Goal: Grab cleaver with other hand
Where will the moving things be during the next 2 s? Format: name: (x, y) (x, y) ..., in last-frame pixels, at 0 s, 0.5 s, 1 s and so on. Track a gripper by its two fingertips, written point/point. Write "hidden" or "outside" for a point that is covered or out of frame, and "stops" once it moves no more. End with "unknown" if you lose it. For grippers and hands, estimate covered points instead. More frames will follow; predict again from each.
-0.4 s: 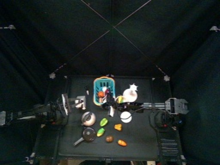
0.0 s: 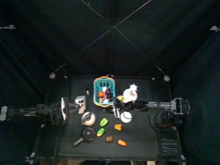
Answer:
toy cleaver: (82, 109) (88, 116) (90, 116) (91, 116) (93, 116)
robot's left gripper: (78, 104)/(79, 111) (83, 111)/(83, 118) (88, 113)/(87, 120) (89, 114)/(89, 120) (90, 113)/(89, 120)
robot's right gripper: (104, 110)/(104, 109) (105, 114)/(103, 107) (101, 116)/(98, 108) (99, 119)/(96, 112) (97, 116)/(97, 116)

